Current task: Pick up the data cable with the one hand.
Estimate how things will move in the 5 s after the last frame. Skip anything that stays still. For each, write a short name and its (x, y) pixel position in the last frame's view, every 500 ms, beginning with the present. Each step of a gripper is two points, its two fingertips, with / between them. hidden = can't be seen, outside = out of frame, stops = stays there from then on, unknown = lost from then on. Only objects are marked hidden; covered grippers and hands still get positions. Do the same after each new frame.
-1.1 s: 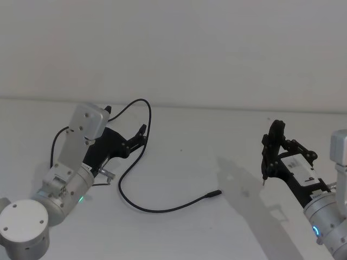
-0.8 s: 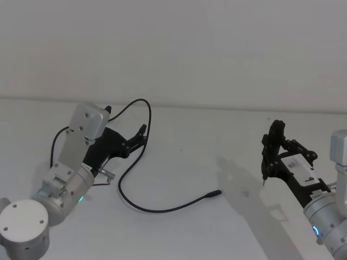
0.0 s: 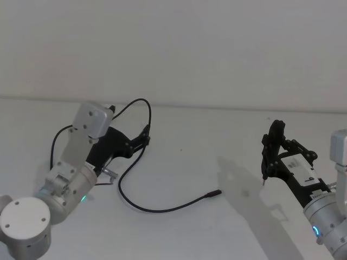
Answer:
left gripper: (113, 106)/(149, 126) (137, 112)/(169, 135) (160, 128)/(187, 158) (170, 150)/(189, 183) (172, 162)/(189, 195) (172, 169)/(189, 201) (172, 176)/(189, 208) (173, 180)/(190, 212) (174, 182)/(191, 212) (175, 186)/(189, 209) (178, 192)/(184, 202)

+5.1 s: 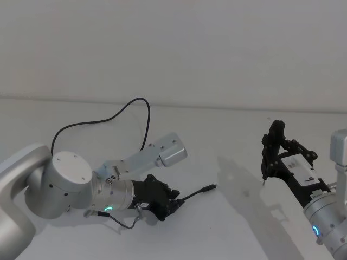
black data cable: (133, 153) (132, 152) (133, 151) (136, 143) (137, 138) (138, 135) stops
black test pen: (272, 148) (272, 148) (272, 144) (272, 120) (270, 104) (268, 85) (259, 80) (254, 80) stops
left gripper: (179, 193)/(183, 201) (179, 195)/(182, 199) (182, 190)/(184, 194) (189, 165)/(191, 170) (193, 150)/(195, 155) (194, 144)/(197, 148) stops
right gripper: (266, 136)/(282, 138) (266, 136)/(282, 138) (266, 131)/(282, 133) (266, 108)/(283, 110) (264, 91)/(282, 93) (262, 73)/(280, 75) (254, 67)/(272, 70) (249, 67)/(266, 69) stops

